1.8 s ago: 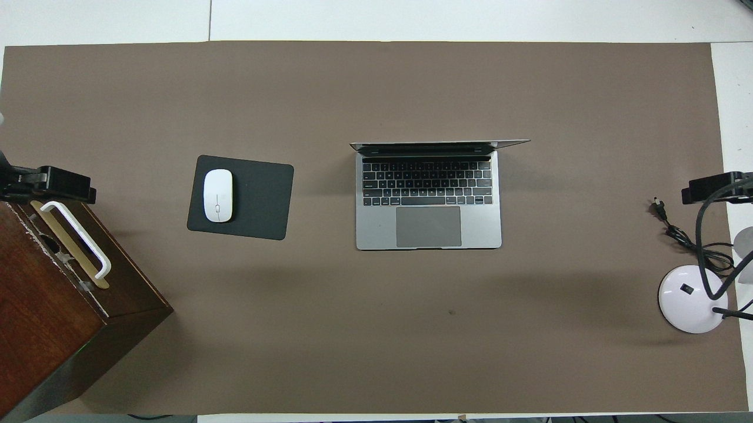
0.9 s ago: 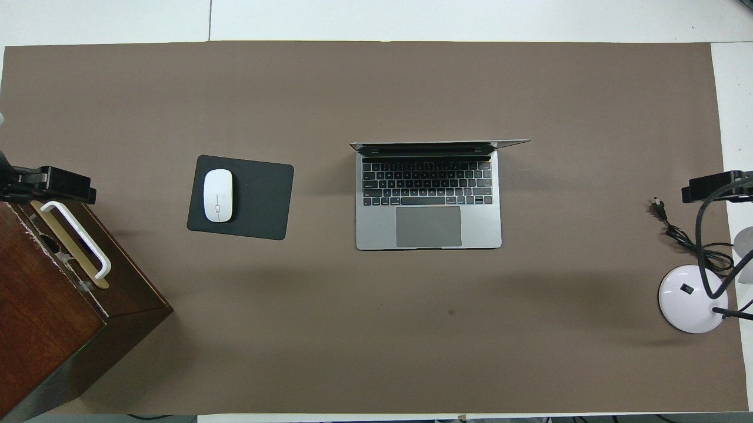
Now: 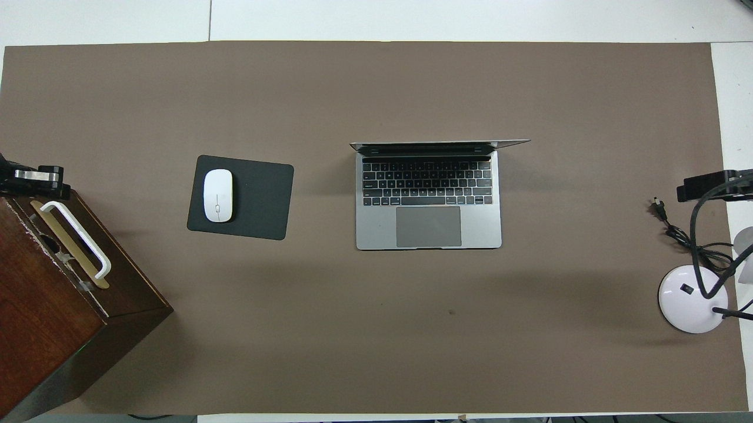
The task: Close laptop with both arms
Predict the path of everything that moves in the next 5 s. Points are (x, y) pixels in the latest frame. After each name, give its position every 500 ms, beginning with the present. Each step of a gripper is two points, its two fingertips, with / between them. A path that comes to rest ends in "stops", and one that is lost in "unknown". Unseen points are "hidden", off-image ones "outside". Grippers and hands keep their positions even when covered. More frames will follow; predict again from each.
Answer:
robot's left gripper: (62, 192)/(61, 192) (82, 168)/(81, 168) (159, 159)/(158, 159) (230, 184)/(230, 184) (297, 214)/(296, 214) (345, 224)/(344, 223) (361, 225)/(361, 225) (366, 230)/(366, 230) (374, 239)/(373, 239) stops
robot's right gripper: (747, 192)/(682, 193) (751, 192)/(687, 193) (750, 192)/(685, 193) (750, 189)/(686, 190) (733, 168)/(687, 169) (681, 122)/(680, 122) (584, 86)/(583, 86) (487, 90)/(487, 90) (442, 106)/(442, 106) (449, 103)/(448, 103) (449, 113)/(449, 113)

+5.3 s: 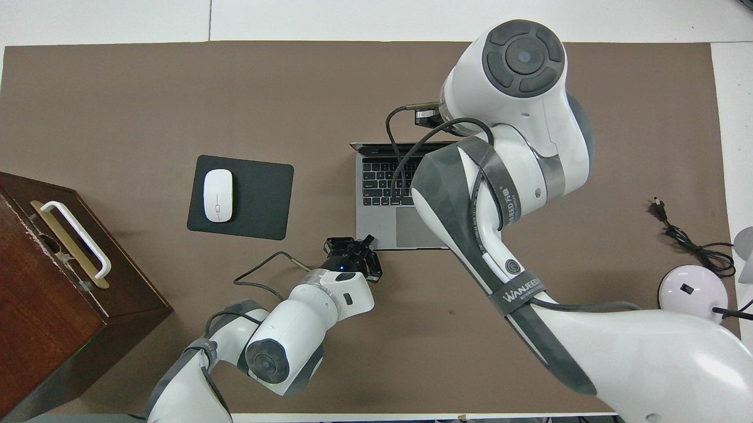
robot's left gripper: (371, 236)/(371, 236) (371, 236)/(371, 236) (371, 236)/(371, 236) (371, 236)/(371, 236) (371, 236)/(371, 236) (371, 236)/(371, 236) (371, 236)/(371, 236) (371, 236)/(371, 236) (365, 234)/(364, 234) (353, 239)/(352, 239) (332, 256)/(331, 256)
robot's right gripper: (447, 123)/(446, 123) (443, 149)/(442, 149) (453, 177)/(452, 177) (445, 191)/(444, 191) (443, 194)/(442, 194) (442, 196)/(442, 196) (444, 196)/(444, 196) (484, 180)/(484, 180) (622, 153)/(621, 153) (739, 154)/(709, 154) outside/(725, 169)

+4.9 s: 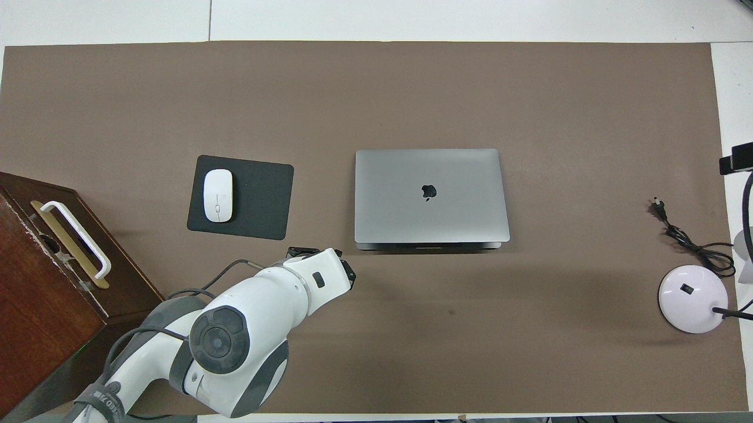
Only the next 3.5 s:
robot's left gripper: (339, 252)/(339, 252) (281, 249)/(280, 249) (213, 220)/(198, 219) (137, 182)/(77, 187) (100, 155)/(37, 164) (110, 174)/(50, 182) (111, 184)/(50, 192) (103, 184)/(42, 191)
robot's right gripper: outside/(726, 166) (750, 173)/(686, 173) (744, 177)/(680, 177) (743, 178)/(680, 178) (738, 177)/(675, 178) stops

